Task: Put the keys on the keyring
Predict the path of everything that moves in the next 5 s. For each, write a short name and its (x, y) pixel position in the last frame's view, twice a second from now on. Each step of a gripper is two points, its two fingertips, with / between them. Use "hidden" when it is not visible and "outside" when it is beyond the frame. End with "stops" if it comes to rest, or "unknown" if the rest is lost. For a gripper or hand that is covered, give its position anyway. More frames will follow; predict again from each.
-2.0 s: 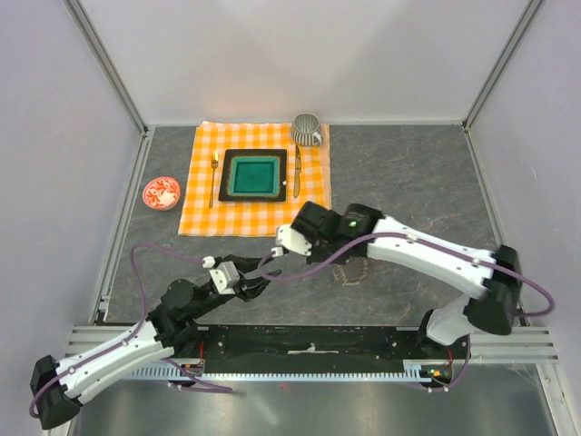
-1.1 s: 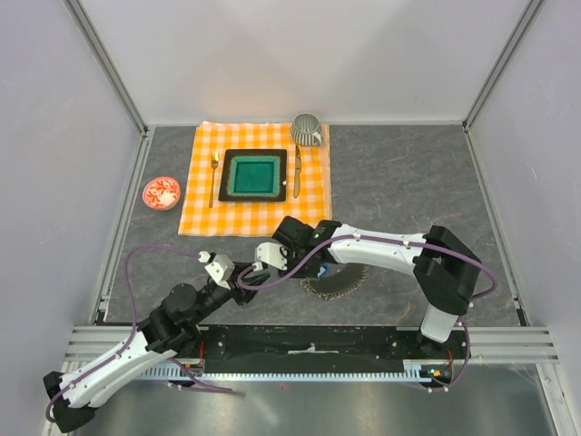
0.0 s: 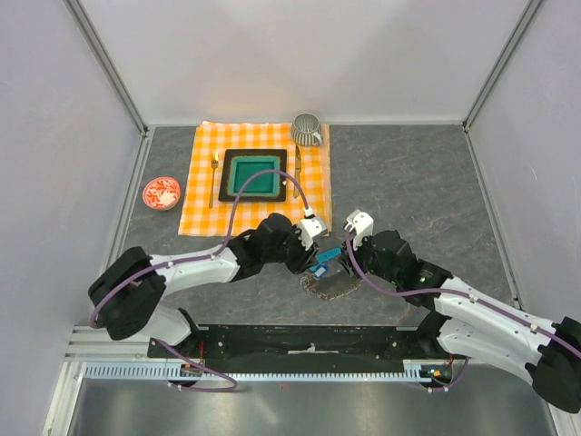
metal keyring holder with blue handle: (331, 273) (331, 273) (331, 273) (331, 273) (331, 273) (331, 273) (331, 274) (332, 273) (331, 264) (327, 258) (324, 259)
key with blue tag: (320, 272) (320, 272) (320, 272) (321, 272) (321, 272) (321, 272) (320, 272) (320, 270) (320, 262) stops
robot's left gripper: (312, 253)/(317, 262) (307, 264)/(313, 274) (305, 266)/(310, 276) (308, 262)/(314, 272) (309, 267)/(312, 272) (307, 269)/(311, 275) (308, 276)/(308, 276) (308, 273)/(308, 273) (315, 258)/(315, 258) (317, 252)/(317, 252) (316, 253)/(316, 253)
robot's right gripper: (336, 256)/(344, 250) (337, 256)/(345, 249) (337, 255)/(345, 248) (337, 255)/(345, 249) (337, 256)/(345, 249) (336, 257)/(344, 250) (334, 260)/(342, 253) (329, 259)/(337, 254) (323, 256)/(330, 250) (325, 258)/(328, 253) (321, 260)/(324, 255)

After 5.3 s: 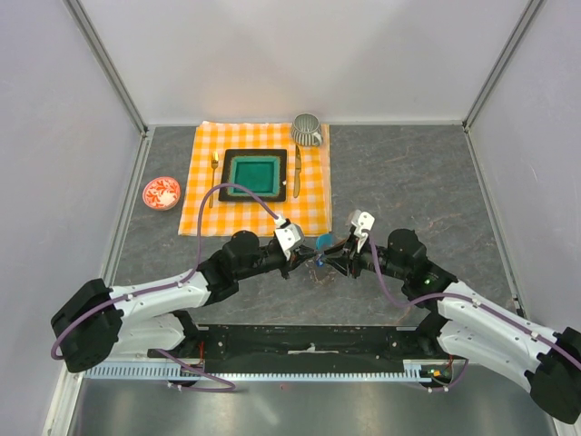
metal keyring holder with blue handle: (322, 259) (320, 260) (317, 261) (315, 260) (313, 262) (310, 265) (310, 267) (310, 270) (320, 253) (321, 261) (319, 270)
key with blue tag: (320, 262) (321, 263) (322, 264) (320, 264) (318, 263) (318, 263) (315, 266) (315, 271) (323, 254) (323, 265) (321, 275)
robot's left gripper: (316, 252)/(316, 252) (316, 251)/(316, 251) (314, 247)/(314, 247) (318, 248)/(318, 248) (315, 252)/(315, 252) (314, 253)/(314, 253) (315, 256)/(315, 256) (315, 257)/(315, 257) (301, 247)/(306, 258) (305, 243)/(311, 256) (316, 256)/(318, 270)
robot's right gripper: (321, 257)/(324, 251) (318, 255)/(321, 250) (320, 252)/(320, 252) (314, 257)/(314, 257) (325, 249)/(328, 243) (317, 258)/(319, 252) (314, 259)/(315, 255) (313, 261)/(313, 261) (324, 239)/(324, 239) (326, 261)/(326, 261) (323, 265)/(323, 265)

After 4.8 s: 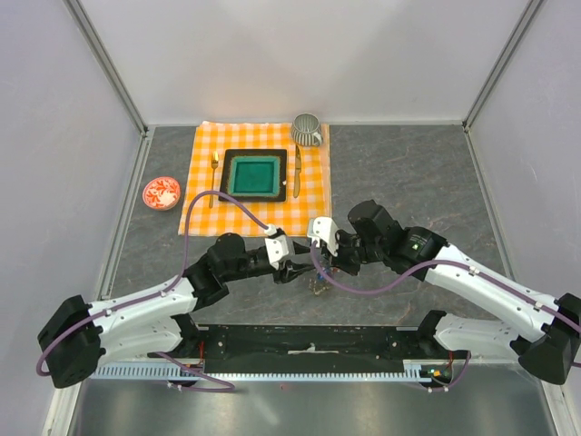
metal keyring holder with blue handle: (320, 270) (317, 271) (314, 273) (315, 273) (313, 272) (308, 273) (304, 275) (303, 276) (302, 276) (303, 271) (308, 268)
key with blue tag: (321, 276) (321, 274) (320, 276) (320, 278) (316, 277) (310, 274) hidden hidden hidden hidden (312, 266)
key with red tag: hidden hidden hidden hidden hidden (311, 267) (300, 274) (300, 274) (299, 274) (307, 272) (319, 270)
robot's left gripper: (313, 251)/(316, 265) (316, 256)/(318, 267) (317, 262)/(317, 267) (318, 266)/(318, 266) (311, 265)/(311, 265) (306, 264)/(306, 264) (306, 262)/(306, 262) (306, 263)/(306, 263) (306, 263)/(306, 263) (299, 261)/(302, 270) (297, 246)/(302, 259)
robot's right gripper: (325, 263)/(325, 263) (321, 265)/(321, 265) (319, 267)/(319, 267) (320, 267)/(320, 267) (321, 259)/(323, 253) (314, 267)/(315, 262) (311, 266)/(312, 261) (309, 269)/(310, 263) (305, 265)/(306, 263) (309, 258)/(309, 258) (312, 262)/(312, 262)

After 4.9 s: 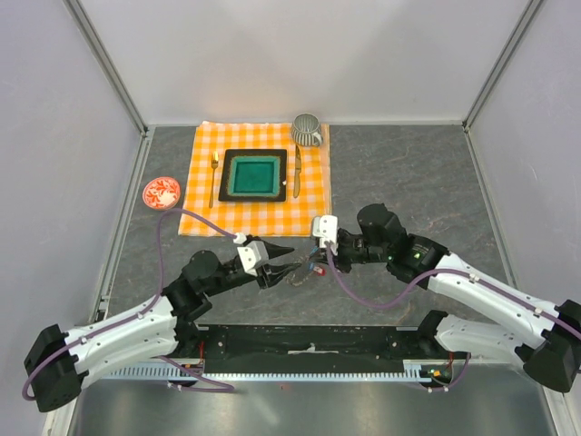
metal keyring holder with blue handle: (305, 266) (312, 272) (309, 274) (306, 273) (307, 272) (304, 272) (301, 272) (299, 273) stops
robot's left gripper: (295, 249)/(300, 262) (302, 255)/(306, 268) (308, 264)/(309, 269) (311, 269)/(311, 269) (305, 270)/(305, 270) (303, 265)/(303, 265) stops
robot's right gripper: (311, 258)/(311, 258) (313, 267)/(313, 267) (311, 269)/(311, 269) (312, 268)/(312, 268) (314, 266)/(316, 257) (311, 275)/(313, 267) (307, 266)/(307, 266) (305, 269)/(305, 269) (302, 271)/(303, 267) (314, 258)/(317, 252) (306, 265)/(307, 259)

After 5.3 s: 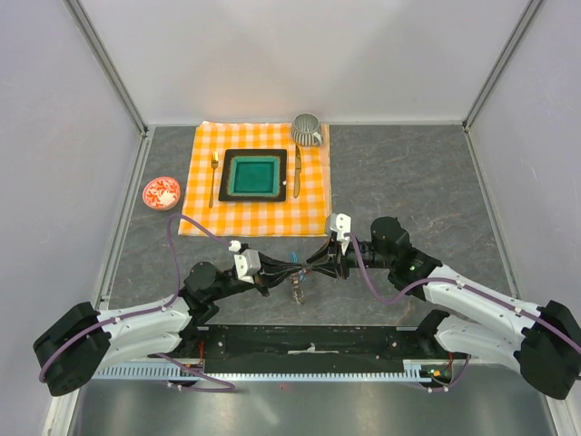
metal keyring holder with blue handle: (297, 277) (297, 277) (298, 277) (298, 277) (301, 274) (307, 266) (308, 271) stops

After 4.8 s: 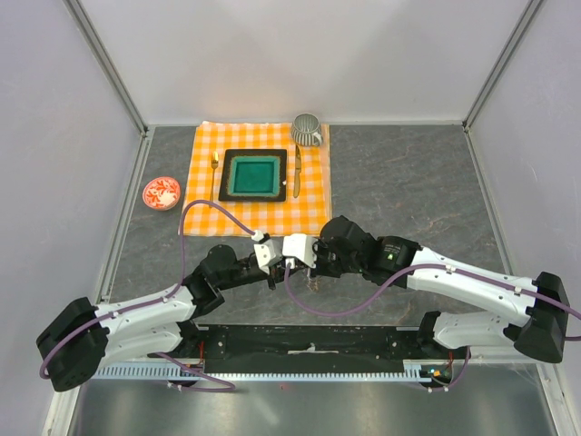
key with red tag: hidden hidden hidden hidden hidden (324, 243) hidden hidden (320, 248) (316, 253) (315, 254)
robot's right gripper: (311, 261)/(311, 261) (314, 259)/(314, 259) (307, 262)/(307, 262) (308, 262)/(308, 262) (309, 263)/(309, 263) (311, 264)/(311, 264) (311, 263)/(311, 263) (317, 255)/(321, 247) (318, 263)/(322, 256) stops

